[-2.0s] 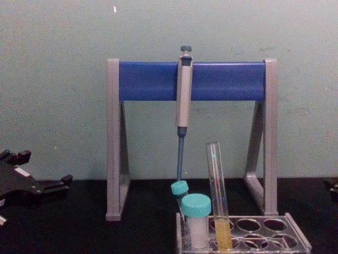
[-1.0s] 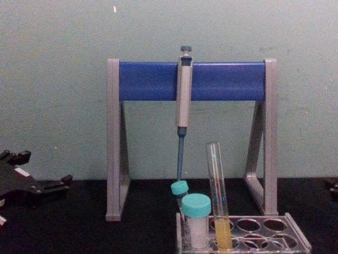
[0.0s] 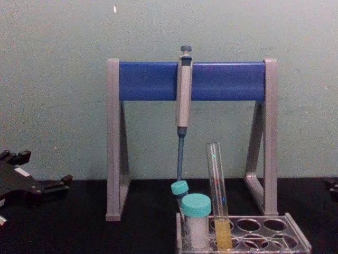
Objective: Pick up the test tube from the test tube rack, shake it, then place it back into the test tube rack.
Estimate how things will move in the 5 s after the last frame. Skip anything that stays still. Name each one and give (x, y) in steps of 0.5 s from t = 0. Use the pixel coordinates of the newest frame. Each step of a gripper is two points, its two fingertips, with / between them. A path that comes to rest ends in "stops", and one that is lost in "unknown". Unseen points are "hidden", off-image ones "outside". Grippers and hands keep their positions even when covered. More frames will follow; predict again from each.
glass test tube with yellow liquid: (220, 208) (220, 208) (220, 208) (220, 208) (220, 208) (220, 208) (220, 208) (220, 208) (221, 208) (223, 208) (224, 203)
robot's right gripper: (329, 182)/outside (327, 186)/outside (291, 175)/(329, 159) (232, 177)/(264, 161) (203, 176)/(234, 162) (195, 179)/(226, 166) (191, 183)/(222, 168) (192, 181)/(220, 167) (199, 177)/(214, 170) (204, 175)/(212, 172) (205, 170)/(213, 166)

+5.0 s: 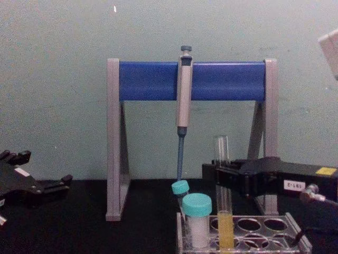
glass test tube with yellow liquid: (224, 203) (228, 201) (232, 175) (243, 125) (259, 128) (274, 131) (249, 123) (242, 125) (249, 134) (251, 136) (246, 114)
robot's right gripper: (205, 170)/(213, 166) (210, 167)/(218, 163) (215, 137)/(223, 132) (228, 88)/(236, 84) (230, 89)/(238, 86) (259, 95)/(268, 91) (229, 92)/(237, 89) (233, 81)/(241, 78) (256, 95)/(265, 91) (232, 94)/(240, 91) (232, 78)/(241, 75)

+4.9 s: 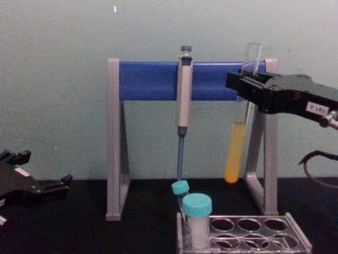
glass test tube with yellow liquid: (242, 113) (259, 115) (275, 140) (266, 132) (257, 124) (248, 116) (243, 130) (237, 143) (231, 157) (231, 166) (231, 176)
robot's right gripper: (231, 77)/(239, 75) (246, 80)/(255, 77) (258, 101)/(266, 97) (225, 78)/(233, 76) (233, 79)/(242, 77) (237, 81)/(245, 78) (234, 85)/(243, 83) (221, 95)/(230, 93) (216, 116)/(224, 113) (215, 126)/(224, 123) (214, 137)/(223, 133)

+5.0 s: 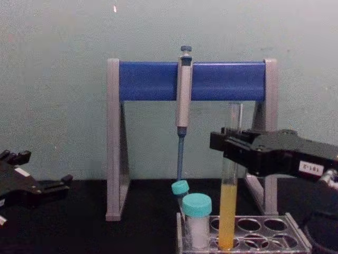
glass test tube with yellow liquid: (231, 176) (229, 190) (227, 203) (227, 209) (228, 210) (228, 210) (226, 210) (220, 208) stops
robot's right gripper: (214, 137)/(223, 133) (212, 155)/(221, 151) (211, 171)/(219, 166) (210, 177)/(219, 172) (211, 178)/(220, 174) (211, 178)/(220, 173) (211, 178)/(220, 173) (203, 182)/(224, 170) (197, 186)/(231, 166) (196, 177)/(231, 158) (209, 106)/(247, 91)

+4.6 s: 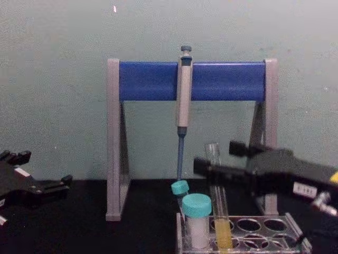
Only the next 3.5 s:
robot's right gripper: (197, 167)/(232, 148) (218, 96)/(257, 82) (279, 102)/(325, 89) (298, 169)/outside (308, 210)/outside (307, 225)/outside stops

